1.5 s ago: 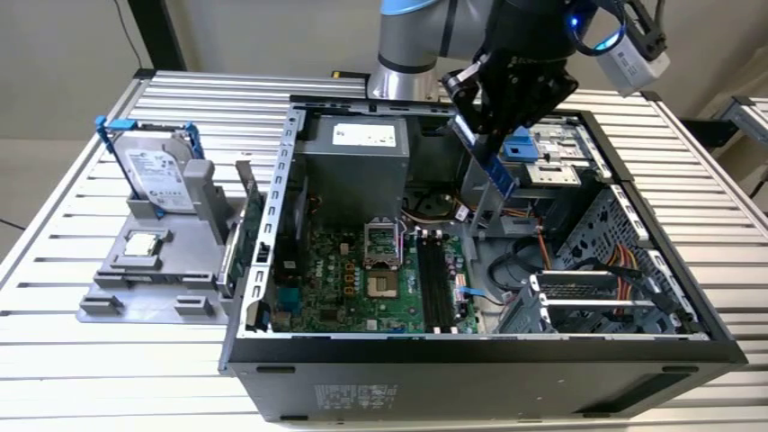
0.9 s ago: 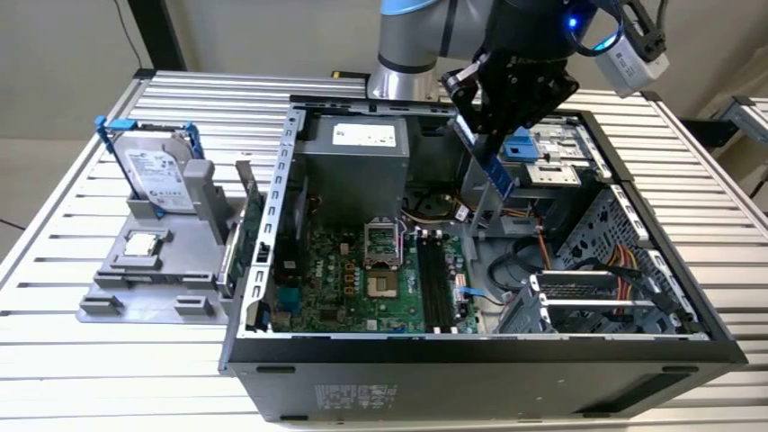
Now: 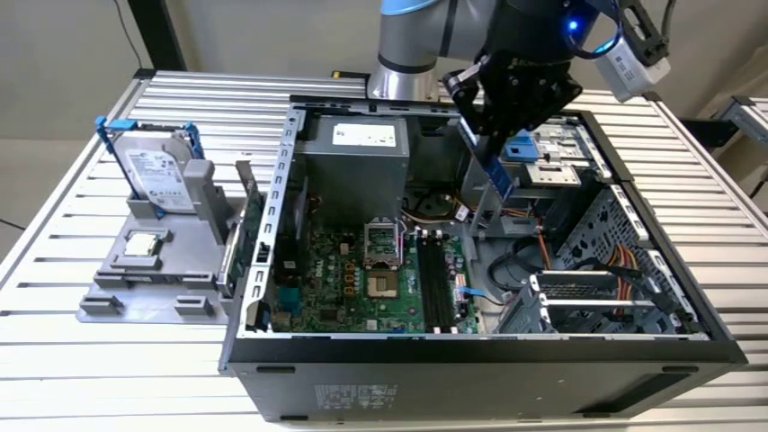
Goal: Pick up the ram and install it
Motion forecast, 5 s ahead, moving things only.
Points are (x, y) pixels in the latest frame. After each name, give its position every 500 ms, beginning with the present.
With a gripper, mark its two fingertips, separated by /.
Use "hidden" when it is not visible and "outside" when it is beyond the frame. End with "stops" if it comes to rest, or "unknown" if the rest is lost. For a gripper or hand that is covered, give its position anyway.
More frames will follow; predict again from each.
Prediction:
RAM stick: (485, 156) (490, 159) (494, 164) (497, 169) (497, 173) (497, 176) (498, 180) (498, 183) (497, 187) (496, 191) (493, 194)
gripper: (485, 159)/(485, 159) (490, 161)/(490, 161) (495, 166)/(495, 166) (497, 170)/(497, 170) (498, 170)/(498, 170) (499, 176)/(499, 176) (499, 182)/(499, 182) (499, 186)/(499, 186) (498, 189)/(498, 189) stops

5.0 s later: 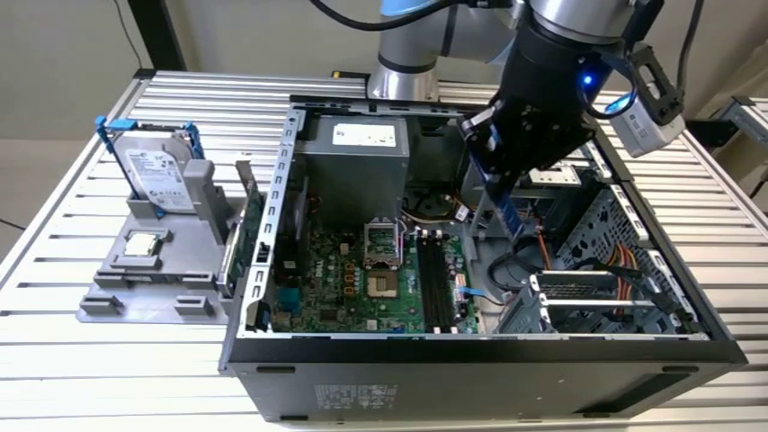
RAM stick: (493, 194) (492, 197) (492, 198) (492, 200) (491, 201) (491, 202) (491, 203) (489, 206) (488, 208) (485, 211) (482, 214)
gripper: (496, 195)/(496, 195) (495, 197)/(495, 197) (495, 197)/(495, 197) (494, 198)/(494, 198) (494, 200)/(494, 200) (493, 202)/(493, 202) (493, 202)/(493, 202) (492, 204)/(492, 204) (490, 207)/(490, 207) (489, 210)/(489, 210) (488, 214)/(488, 214)

